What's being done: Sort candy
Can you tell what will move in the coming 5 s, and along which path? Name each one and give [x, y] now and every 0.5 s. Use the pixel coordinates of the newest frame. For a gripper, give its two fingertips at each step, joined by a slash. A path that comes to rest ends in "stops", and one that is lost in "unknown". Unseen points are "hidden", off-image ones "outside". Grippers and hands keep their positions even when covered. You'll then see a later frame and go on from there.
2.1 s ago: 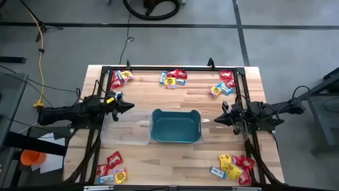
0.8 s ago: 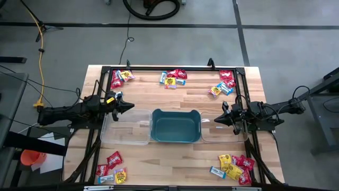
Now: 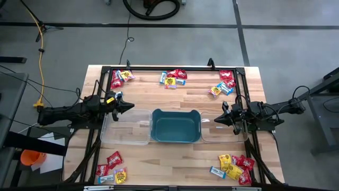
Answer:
small yellow candy packet: [215, 91] [215, 91] [215, 91] [215, 91] [215, 91] [215, 91] [215, 91] hidden hidden [214, 129] [216, 129]
robot's right gripper: [214, 121]/[214, 121] [214, 121]/[214, 121] [214, 121]/[214, 121] [214, 120]/[214, 120] [228, 84]/[228, 84] [218, 91]/[224, 90] [212, 91]/[219, 93] [213, 93]/[216, 93] [208, 108]/[208, 108] [217, 128]/[218, 127] [208, 131]/[210, 126]

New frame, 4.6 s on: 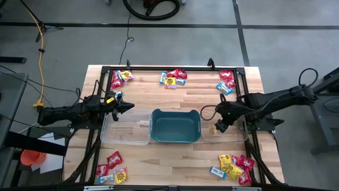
yellow candy packet with purple ends: [170, 83] [170, 83] [170, 83] [170, 83] hidden [172, 83] [172, 83] [172, 83] hidden [176, 79] [197, 100]
robot's right gripper: [217, 129]/[219, 127] [200, 123]/[202, 117] [170, 84]/[176, 80] [169, 86]/[175, 82] [173, 83]/[175, 82] [173, 73]/[174, 72] [172, 85]/[179, 83] [170, 85]/[177, 83] [172, 87]/[177, 85] [177, 80]/[177, 80] [207, 103]/[207, 103]

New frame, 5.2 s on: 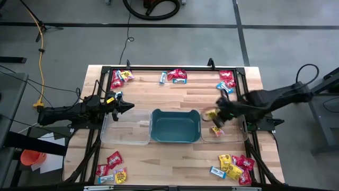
yellow candy packet with purple ends: [211, 114] [217, 131] [219, 137] stops
robot's left gripper: [134, 106]/[134, 106] [134, 106]/[134, 106] [134, 106]/[134, 106] [131, 99]/[131, 99] [135, 93]/[134, 96] [145, 98]/[145, 104] stops
robot's right gripper: [215, 119]/[215, 119] [223, 133]/[224, 132] [216, 134]/[218, 129] [200, 107]/[201, 102] [207, 132]/[208, 129] [231, 164]/[235, 157] [233, 170]/[236, 163] [232, 170]/[233, 168] [233, 169]/[233, 169] [230, 177]/[234, 172] [229, 176]/[233, 172]

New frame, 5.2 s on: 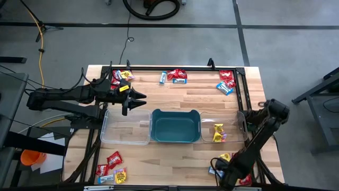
yellow candy packet: hidden hidden [217, 131] [206, 132] stops
yellow candy packet with purple ends: [127, 75] [127, 75] [127, 75] [127, 75] hidden hidden hidden hidden [134, 65] [165, 84] [196, 104]
robot's left gripper: [146, 97]/[146, 102] [146, 97]/[146, 102] [146, 97]/[146, 102] [146, 96]/[147, 101] [145, 86]/[149, 90] [125, 76]/[131, 78] [124, 77]/[130, 77] [127, 78]/[130, 78] [135, 71]/[135, 71] [166, 95]/[166, 95] [198, 111]/[198, 111]
robot's right gripper: [231, 179]/[231, 179] [221, 140]/[221, 140] [223, 129]/[226, 126] [214, 131]/[219, 126] [192, 97]/[195, 94] [185, 93]/[188, 91] [185, 90]/[188, 89] [184, 91]/[187, 89] [187, 94]/[188, 92] [197, 89]/[197, 86] [201, 77]/[200, 73]

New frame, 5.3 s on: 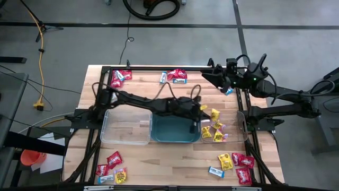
yellow candy packet with purple ends: [215, 115] [213, 120] [212, 125] [210, 130] stops
yellow candy packet: [226, 161] [226, 161] [226, 161] [226, 161] hidden hidden hidden hidden [213, 128] stops
robot's left gripper: [211, 119]/[211, 119] [210, 121]/[210, 126] [176, 91]/[179, 98] [154, 97]/[157, 102] [153, 94]/[157, 99] [153, 94]/[157, 99] [153, 94]/[157, 99] [153, 94]/[157, 99] [153, 94]/[157, 100] [154, 98]/[157, 103] [151, 143]/[150, 149]
robot's right gripper: [202, 74]/[201, 70] [202, 75]/[201, 71] [213, 88]/[211, 84] [214, 136]/[214, 133] [229, 163]/[235, 160] [223, 162]/[230, 159] [225, 160]/[225, 160] [217, 136]/[218, 136] [219, 120]/[222, 119] [216, 124]/[223, 121] [214, 124]/[221, 120]

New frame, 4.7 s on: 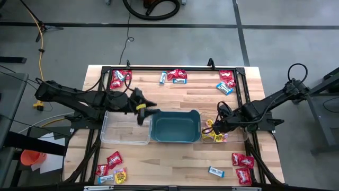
yellow candy packet with purple ends: [120, 176] [120, 176] hidden hidden hidden [149, 133] [193, 118] [217, 124] [217, 127] [219, 129] hidden
robot's left gripper: [157, 106]/[159, 112] [137, 171]/[136, 177] [127, 178]/[127, 185] [124, 171]/[125, 179] [125, 174]/[125, 175] [154, 126]/[154, 126] [197, 113]/[197, 113] [216, 118]/[216, 119] [211, 114]/[211, 121] [172, 93]/[174, 99] [155, 94]/[157, 99]
robot's right gripper: [215, 125]/[221, 121] [214, 124]/[221, 120] [214, 124]/[221, 120] [214, 124]/[221, 120] [215, 123]/[221, 119] [206, 121]/[210, 117] [215, 93]/[216, 88] [215, 92]/[216, 87] [215, 93]/[216, 87] [211, 121]/[209, 116] [216, 160]/[216, 157]

